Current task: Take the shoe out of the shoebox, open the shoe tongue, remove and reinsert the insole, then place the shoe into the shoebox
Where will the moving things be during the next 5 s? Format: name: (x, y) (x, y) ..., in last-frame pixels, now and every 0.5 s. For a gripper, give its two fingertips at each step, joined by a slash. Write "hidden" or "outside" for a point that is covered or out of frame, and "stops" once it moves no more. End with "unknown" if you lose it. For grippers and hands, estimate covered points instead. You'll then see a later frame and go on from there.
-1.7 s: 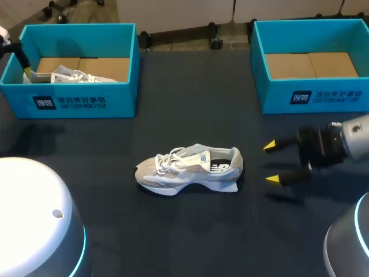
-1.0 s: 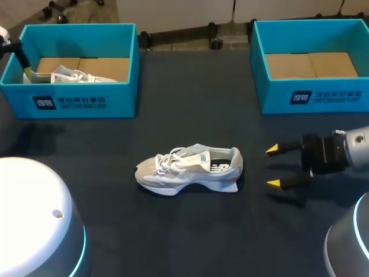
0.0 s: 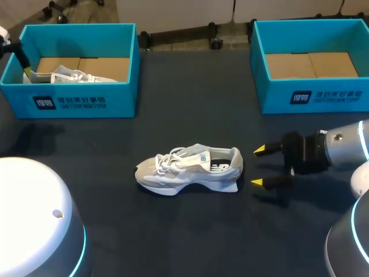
robot's left gripper: (27, 76)/outside (27, 76)/outside (27, 76)/outside (27, 76)/outside (27, 76)/outside (27, 76)/outside (27, 76)/outside (34, 77)/(4, 92) (45, 69)/(24, 89) (65, 68)/(60, 91) (97, 86)/(99, 109)
robot's right gripper: (253, 182)/(256, 156) (244, 180)/(247, 154) (235, 181)/(237, 155) (229, 183)/(231, 157) (225, 186)/(226, 161) stops

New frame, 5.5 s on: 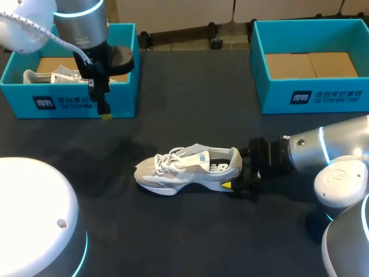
robot's left gripper: (106, 93)/(107, 117) (102, 93)/(112, 115) (102, 104)/(126, 118) (118, 124)/(150, 126) (144, 137)/(176, 138) (163, 143)/(196, 145) (180, 147)/(211, 150) (186, 151)/(217, 155) (182, 155)/(213, 158) (179, 158)/(210, 164) (173, 160)/(203, 165)

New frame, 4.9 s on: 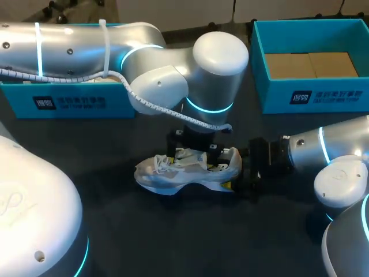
robot's left gripper: (174, 160)/(204, 165) (171, 160)/(191, 162) (178, 160)/(179, 160) (169, 156)/(170, 156) (149, 163)/(150, 163) (143, 171)/(145, 172) (133, 166)/(153, 168) (134, 145)/(159, 157) (149, 124)/(160, 140) (177, 126)/(177, 127) (196, 141)/(196, 142)

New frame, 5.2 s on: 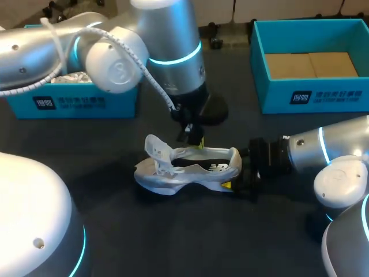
robot's left gripper: (199, 148)/(199, 148) (205, 157)/(204, 157) (205, 157)/(205, 157) (205, 160)/(205, 161) (206, 169)/(206, 169) (205, 175)/(205, 176) (208, 169)/(204, 176) (207, 170)/(204, 178) (205, 173)/(205, 174) (202, 169)/(202, 169) (198, 163)/(198, 164)

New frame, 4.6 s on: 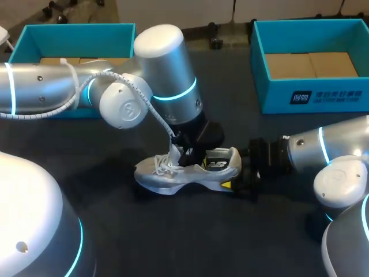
black and blue insole: (189, 170) (187, 166) (190, 164) (198, 164) (199, 163) (201, 162) (203, 161) stops
robot's left gripper: (202, 167)/(202, 168) (197, 163)/(197, 163) (200, 159)/(199, 159) (211, 162)/(211, 162) (219, 158)/(218, 158) (212, 156)/(211, 157) (215, 153)/(214, 154) (222, 147)/(214, 161) (220, 142)/(207, 169) (218, 137)/(209, 165) (218, 142)/(214, 172)

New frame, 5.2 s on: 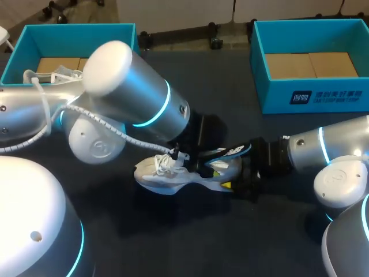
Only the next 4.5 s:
robot's left gripper: (220, 144)/(216, 173) (222, 149)/(220, 172) (220, 147)/(219, 165) (222, 156)/(222, 158) (223, 158)/(223, 159) (221, 156)/(221, 167) (220, 150)/(222, 180) (224, 149)/(225, 175) (225, 156)/(226, 165) (230, 156)/(230, 158)

